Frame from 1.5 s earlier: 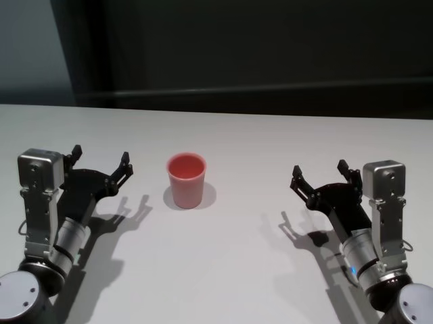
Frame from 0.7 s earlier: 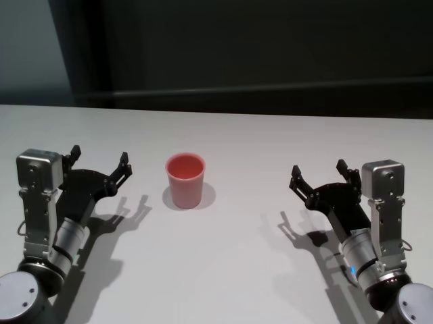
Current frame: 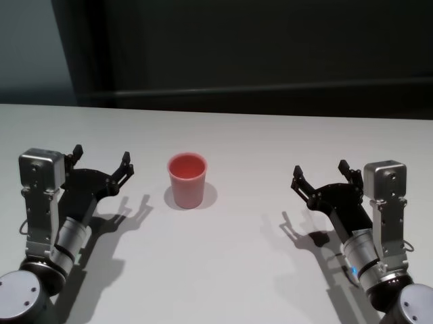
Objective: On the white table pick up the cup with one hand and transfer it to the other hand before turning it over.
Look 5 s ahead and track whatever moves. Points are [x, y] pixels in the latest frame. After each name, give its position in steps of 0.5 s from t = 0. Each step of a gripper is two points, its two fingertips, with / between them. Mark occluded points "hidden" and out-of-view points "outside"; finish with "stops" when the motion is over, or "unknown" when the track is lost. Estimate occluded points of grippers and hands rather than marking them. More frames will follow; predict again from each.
robot's left gripper: [76, 143]/[121, 149] [76, 143]/[121, 149] [76, 143]/[121, 149] [76, 143]/[121, 149] [76, 143]/[121, 149] [78, 140]/[122, 148] [86, 125]/[129, 142] [114, 120]/[149, 152] [137, 127]/[162, 167] [151, 131]/[170, 174] [162, 136]/[174, 181]

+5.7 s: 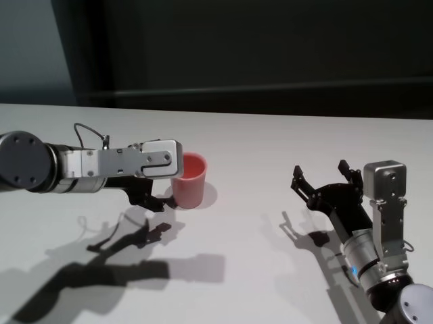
pink plastic cup: [186, 180] [186, 180] [186, 180] [186, 180] [186, 180] [186, 180] [186, 180] [186, 182] [186, 184] [192, 177] [206, 156]
robot's left gripper: [173, 147]/[176, 192] [186, 146]/[184, 191] [193, 148]/[188, 191] [194, 154]/[185, 196] [195, 161]/[184, 202] [197, 169]/[186, 208] [197, 178]/[188, 209] [195, 185]/[189, 203] [192, 191]/[190, 197] [196, 187]/[196, 190] [212, 169]/[212, 172]

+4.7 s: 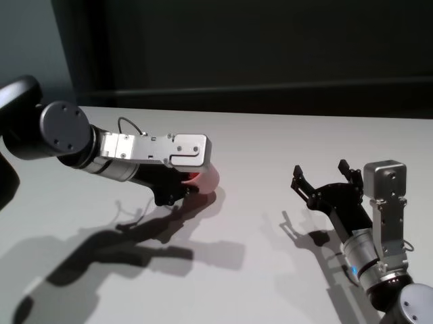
pink plastic cup: [196, 171] [212, 146] [223, 119] [226, 91] [234, 86] [247, 81] [258, 81] stops
robot's left gripper: [202, 182]/[202, 185] [218, 159]/[218, 162] [230, 130]/[231, 133] [236, 100]/[237, 103] [242, 88]/[244, 90] [253, 83]/[255, 85] [262, 82]/[264, 84] stops
robot's right gripper: [298, 167]/[340, 162] [298, 167]/[340, 162] [298, 167]/[340, 162] [298, 167]/[340, 162] [298, 167]/[340, 162] [298, 167]/[340, 162] [298, 167]/[340, 162] [298, 167]/[340, 162] [298, 167]/[340, 162] [297, 166]/[339, 162] [300, 156]/[340, 157]

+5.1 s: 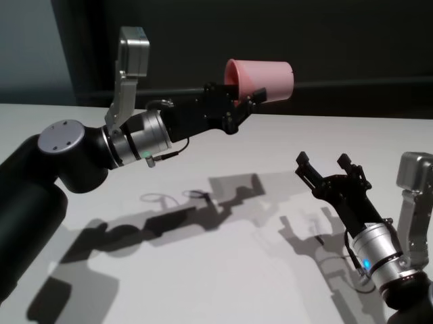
robot's right gripper: [302, 151]/[341, 153] [323, 122]/[353, 133] [335, 106]/[347, 125] [330, 96]/[330, 117] [318, 84]/[313, 106] [313, 71]/[303, 94] [311, 65]/[298, 88] [304, 63]/[290, 86] [297, 61]/[282, 84] [294, 60]/[278, 83] [291, 61]/[274, 84]

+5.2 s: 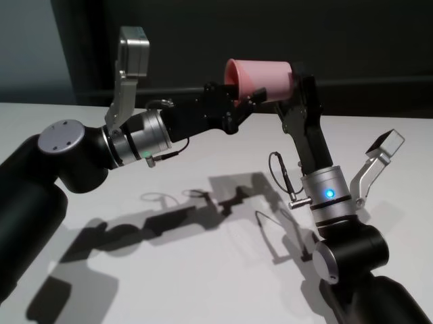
robot's left gripper: [263, 84]/[265, 86] [263, 84]/[265, 86] [263, 84]/[265, 86] [263, 84]/[265, 86] [263, 84]/[265, 86] [263, 84]/[265, 86] [263, 84]/[265, 86] [263, 84]/[265, 86] [263, 83]/[265, 86] [263, 80]/[269, 88] [262, 75]/[274, 93]
robot's right gripper: [290, 61]/[272, 83] [284, 58]/[266, 81] [281, 58]/[262, 80] [279, 59]/[262, 82] [279, 60]/[263, 81] stops

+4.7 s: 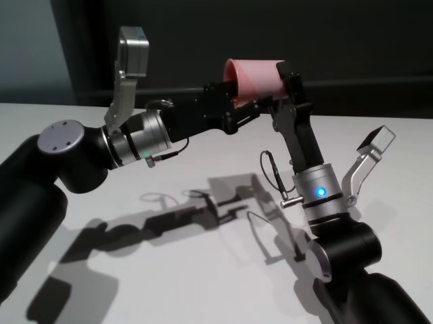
robot's left gripper: [263, 78]/[271, 89] [260, 73]/[276, 95] [252, 72]/[272, 102] [235, 78]/[257, 108] [204, 84]/[230, 109] [165, 90]/[198, 107] [125, 102]/[164, 113] [103, 122]/[144, 128] [94, 136]/[136, 138] [92, 143]/[133, 143] [94, 147]/[134, 147]

